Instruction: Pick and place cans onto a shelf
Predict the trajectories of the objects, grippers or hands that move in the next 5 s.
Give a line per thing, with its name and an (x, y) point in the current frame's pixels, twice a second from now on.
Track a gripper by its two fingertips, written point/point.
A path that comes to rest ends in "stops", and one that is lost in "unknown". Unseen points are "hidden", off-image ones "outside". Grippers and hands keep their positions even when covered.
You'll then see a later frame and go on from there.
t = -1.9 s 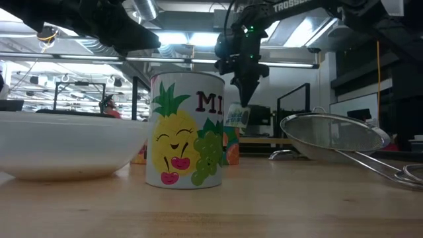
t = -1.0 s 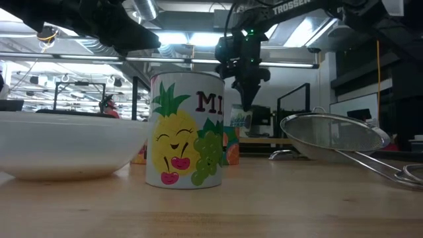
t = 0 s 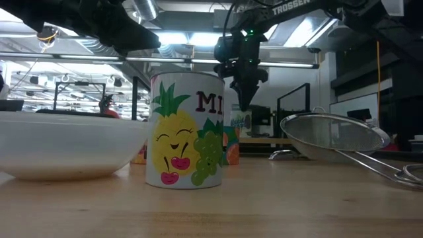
white mixed fruit can: (186, 130) (186, 130) (186, 130) (186, 130) (186, 130) (186, 130) (186, 130) (186, 130) (185, 130) (179, 130) (177, 130)
robot's left gripper: (161, 44)/(159, 40) (161, 44)/(159, 40) (161, 44)/(159, 40) (161, 44)/(159, 40) (161, 44)/(159, 40) (160, 47)/(158, 43) (159, 50)/(157, 46) stops
robot's right gripper: (244, 111)/(242, 111) (242, 110)/(241, 110) (250, 110)/(248, 110) (238, 84)/(237, 84) (221, 43)/(220, 47) outside outside (223, 26)/(214, 33) (227, 52)/(217, 56) (231, 80)/(222, 83) (218, 71)/(209, 73)

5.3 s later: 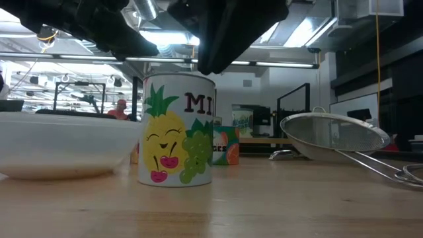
white mixed fruit can: (177, 130) (177, 130) (177, 130) (177, 130) (178, 130) (183, 130) (196, 99) (219, 48) (243, 53) (260, 78) (268, 101)
robot's right gripper: (216, 72)/(207, 73) (213, 69)/(203, 71) (212, 70)/(202, 71) (213, 70)/(203, 71) (221, 91)/(210, 92) (213, 97)/(210, 97) (220, 71)/(219, 71) (234, 14)/(234, 15) (255, 26)/(254, 27) (262, 60)/(262, 60) (266, 88)/(266, 88)

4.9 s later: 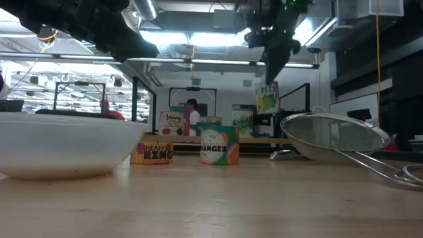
white mixed fruit can: (267, 97) (270, 115) (268, 119) (266, 122) stops
robot's left gripper: (157, 54)/(156, 50) (157, 54)/(156, 50) (157, 54)/(156, 50) (157, 54)/(156, 50) (157, 54)/(156, 50) (157, 54)/(156, 50) (157, 52)/(155, 49) (161, 30)/(158, 23) (186, 21)/(183, 12) (183, 74)/(180, 69) (163, 101)/(159, 97)
robot's right gripper: (268, 83)/(267, 83) (269, 102)/(269, 102) (269, 112)/(269, 112) (267, 111)/(267, 111) (265, 110)/(264, 111) (264, 110)/(263, 110) (262, 89)/(261, 90) (255, 55)/(254, 58) (252, 33)/(248, 39) (231, 37)/(226, 43) (221, 98)/(218, 100)

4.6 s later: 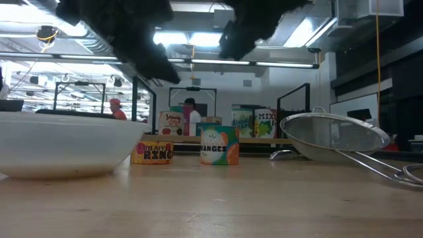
teal oranges can: (219, 145) (219, 145) (219, 145) (219, 145) (219, 145) (221, 138) (223, 126) (225, 114) (238, 87) (258, 90) (267, 105)
robot's left gripper: (179, 80)/(176, 74) (162, 102)/(159, 99) stops
robot's right gripper: (227, 49)/(222, 55) (220, 103)/(217, 106) (218, 113)/(215, 114) (218, 125)/(216, 126) (217, 125)/(216, 127) (214, 133)/(214, 134) (214, 133)/(214, 134) (226, 107)/(226, 107) (237, 66)/(237, 66) (261, 79)/(260, 80) (264, 86)/(264, 86)

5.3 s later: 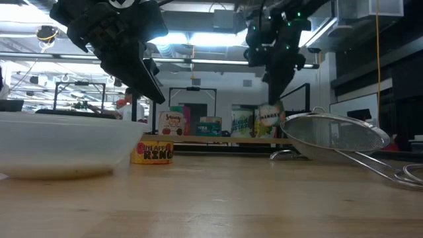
teal oranges can: (271, 114) (271, 119) (270, 124) stops
robot's left gripper: (162, 102)/(159, 99) (162, 102)/(159, 99) (162, 102)/(159, 99) (163, 102)/(159, 99) (162, 102)/(159, 99) (163, 102)/(159, 99) (162, 102)/(159, 99) (163, 102)/(159, 99) (142, 45)/(136, 39) (100, 4)/outside (100, 24)/(90, 17)
robot's right gripper: (270, 104)/(270, 104) (270, 116)/(270, 116) (271, 117)/(270, 117) (271, 117)/(271, 117) (272, 118)/(272, 118) (272, 118)/(272, 118) (273, 117)/(271, 118) (272, 101)/(271, 102) (232, 61)/(232, 64) (197, 35)/(196, 41) (173, 75)/(171, 80)

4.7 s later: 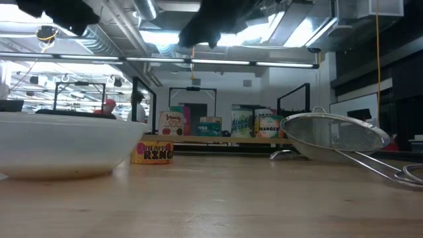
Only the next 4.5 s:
yellow pineapple rings can: (152, 152) (152, 152) (152, 152) (158, 150) (165, 150) (195, 101) (229, 78) (240, 107) (242, 125) (242, 128)
robot's left gripper: (98, 15)/(89, 8) (100, 25)/(90, 19) stops
robot's right gripper: (182, 38)/(181, 44) (170, 101)/(168, 103) (162, 140)/(160, 139) (163, 144)/(162, 143) (164, 144)/(164, 144) (194, 96)/(194, 96) (236, 61)/(236, 62) (239, 101)/(239, 101) (241, 122)/(240, 122) (241, 123)/(241, 123)

